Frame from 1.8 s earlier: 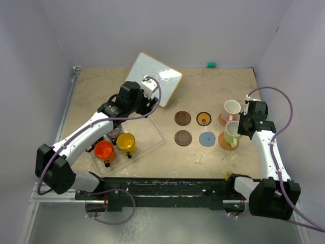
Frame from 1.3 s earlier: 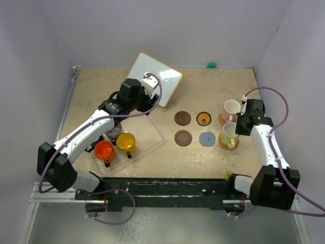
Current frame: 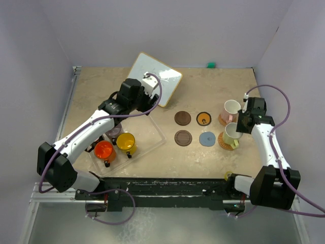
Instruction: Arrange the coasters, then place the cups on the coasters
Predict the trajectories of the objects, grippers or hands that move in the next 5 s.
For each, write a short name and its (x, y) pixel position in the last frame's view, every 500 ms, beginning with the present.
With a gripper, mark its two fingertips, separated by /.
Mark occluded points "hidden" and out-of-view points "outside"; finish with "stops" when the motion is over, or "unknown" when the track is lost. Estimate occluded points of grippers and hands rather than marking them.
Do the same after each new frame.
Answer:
black mug with white interior: (94, 138) (94, 138) (94, 138) (94, 138) (94, 138) (94, 138) (94, 138) (94, 138) (95, 137) (94, 135) (91, 129)
robot's left gripper: (140, 96)/(152, 105) (139, 95)/(152, 104) (132, 99)/(144, 110) (119, 101)/(133, 113) (99, 108)/(115, 118) (80, 115)/(96, 123) (80, 123)/(91, 128) (85, 127)/(91, 131) (89, 129)/(92, 130) (90, 130)/(91, 130) (87, 125)/(88, 126)
robot's right gripper: (238, 130)/(242, 130) (237, 129)/(245, 130) (234, 117)/(253, 116) (231, 107)/(251, 105) (218, 109)/(237, 104) (212, 117)/(228, 110) (210, 120)/(226, 112) (211, 121)/(226, 112) (210, 122)/(225, 113) stops

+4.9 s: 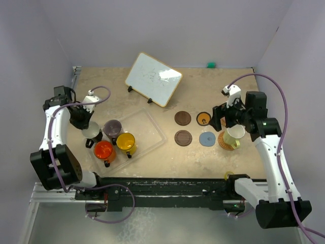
black mug with white interior: (92, 133) (84, 116) (97, 106) (110, 102) (133, 103) (154, 104) (166, 103) (172, 104) (174, 104) (175, 105) (183, 106)
robot's left gripper: (88, 126)/(89, 127) (77, 110)/(78, 111) (88, 98)/(89, 98) (100, 93)/(101, 94) (127, 97)/(128, 98) (151, 99)/(152, 100) (160, 97)/(161, 98) (165, 98)/(166, 98) (166, 98)/(167, 99) (170, 98)/(171, 98) (166, 94)/(173, 98)
robot's right gripper: (209, 122)/(224, 113) (208, 114)/(223, 106) (202, 102)/(217, 92) (199, 101)/(214, 91) (193, 100)/(207, 90) (179, 100)/(191, 90) (175, 97)/(185, 91) (174, 100)/(182, 96) (177, 99)/(181, 97) (181, 100)/(181, 100) (189, 101)/(190, 101)

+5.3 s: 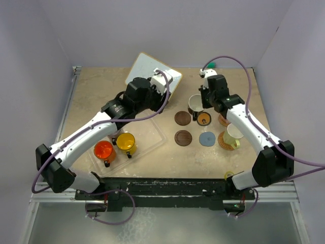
black mug with white interior: (196, 105) (202, 112) (203, 114) stops
robot's left gripper: (159, 94)/(168, 101) (137, 95)/(149, 105) (136, 97)/(147, 107) (136, 97)/(147, 108) (136, 98)/(148, 109) (137, 98)/(148, 109) (138, 98)/(149, 109) (134, 100)/(145, 111) (113, 104)/(125, 114) (95, 117)/(107, 125) (101, 122)/(110, 128)
robot's right gripper: (204, 101)/(204, 101) (210, 106)/(210, 106) (210, 108)/(211, 107) (210, 106)/(210, 106) (211, 107)/(211, 107) (211, 107)/(211, 106) (210, 107)/(212, 106) (209, 105)/(215, 103) (210, 97)/(221, 92) (203, 108)/(214, 101) (202, 114)/(212, 107)

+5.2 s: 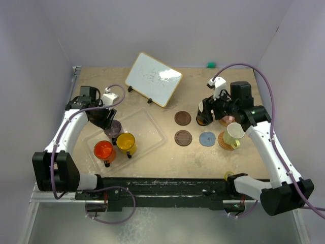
purple mug: (114, 131) (114, 131) (113, 131) (112, 124) (111, 110) (130, 104) (150, 99) (162, 100) (163, 100) (165, 101) (174, 108)
robot's left gripper: (103, 122)/(111, 127) (106, 125)/(110, 127) (108, 128)/(109, 129) (107, 127)/(108, 127) (104, 108)/(105, 108) (125, 96)/(126, 96) (142, 97)/(143, 97) (153, 97)/(154, 97) (154, 96)/(156, 97) (157, 95)/(158, 96) (151, 91)/(161, 95)
robot's right gripper: (201, 114)/(211, 107) (201, 115)/(211, 108) (201, 116)/(211, 109) (200, 116)/(209, 110) (185, 109)/(194, 101) (166, 96)/(175, 90) (160, 93)/(169, 88) (162, 93)/(170, 89) (165, 95)/(171, 93) (170, 96)/(171, 96) (178, 101)/(178, 101)

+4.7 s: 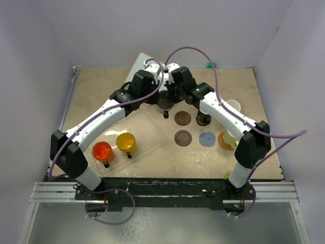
purple mug: (166, 102) (179, 111) (202, 128) (206, 134) stops
robot's left gripper: (157, 96)/(159, 97) (147, 91)/(157, 97) (134, 93)/(145, 100) (133, 94)/(144, 102) (133, 95)/(144, 103) (133, 97)/(144, 104) (133, 97)/(144, 105) (133, 97)/(144, 105) (133, 97)/(144, 105) (132, 98)/(143, 106) (122, 106)/(133, 114)
robot's right gripper: (171, 97)/(171, 97) (185, 105)/(185, 104) (207, 121)/(208, 121) (211, 129)/(212, 128) (211, 128)/(212, 127) (213, 128)/(214, 127) (213, 128)/(213, 128) (212, 129)/(213, 128) (212, 130)/(213, 129) (212, 131)/(216, 129) (210, 119)/(220, 113)

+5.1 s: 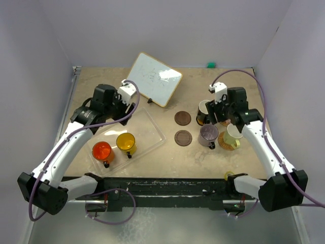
yellow mug: (126, 144) (126, 144) (126, 144) (127, 143) (133, 134) (138, 132) stops
robot's left gripper: (120, 108)/(131, 116) (115, 123)/(124, 131) (117, 132)/(123, 139) (123, 136)/(124, 138) (130, 129)/(130, 129) (135, 125)/(135, 126) (133, 120)/(137, 125) (122, 111)/(128, 117) (102, 98)/(110, 101) (83, 91)/(101, 93) (80, 89)/(99, 91)
robot's right gripper: (209, 117)/(220, 111) (206, 114)/(218, 108) (205, 117)/(217, 110) (205, 118)/(217, 112) (205, 118)/(217, 111) (206, 117)/(218, 110) (205, 117)/(217, 110) (191, 123)/(201, 114) (165, 119)/(173, 109) (144, 120)/(151, 111) (141, 126)/(147, 119)

